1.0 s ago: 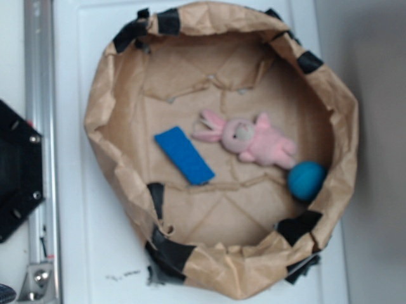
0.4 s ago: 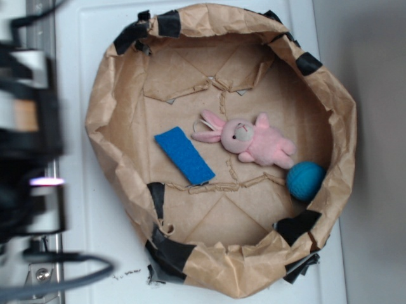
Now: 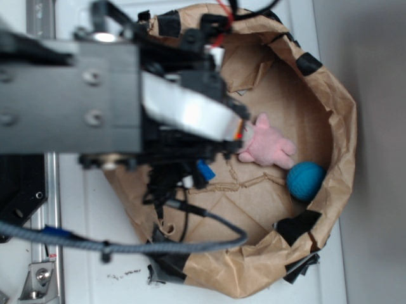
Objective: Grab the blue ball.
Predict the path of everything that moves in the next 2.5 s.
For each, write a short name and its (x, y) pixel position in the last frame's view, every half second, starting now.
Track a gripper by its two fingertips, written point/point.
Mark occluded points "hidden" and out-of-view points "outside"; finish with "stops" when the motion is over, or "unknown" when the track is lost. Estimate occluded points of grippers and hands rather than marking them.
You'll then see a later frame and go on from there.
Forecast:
pink plush bunny: (250, 140) hidden (250, 140) hidden (236, 143) hidden
black robot gripper: (203, 79)/(193, 152) (269, 106)/(254, 173) (308, 135)/(295, 188) (302, 149)/(290, 189) (274, 142)/(259, 184) (260, 87)/(241, 134)

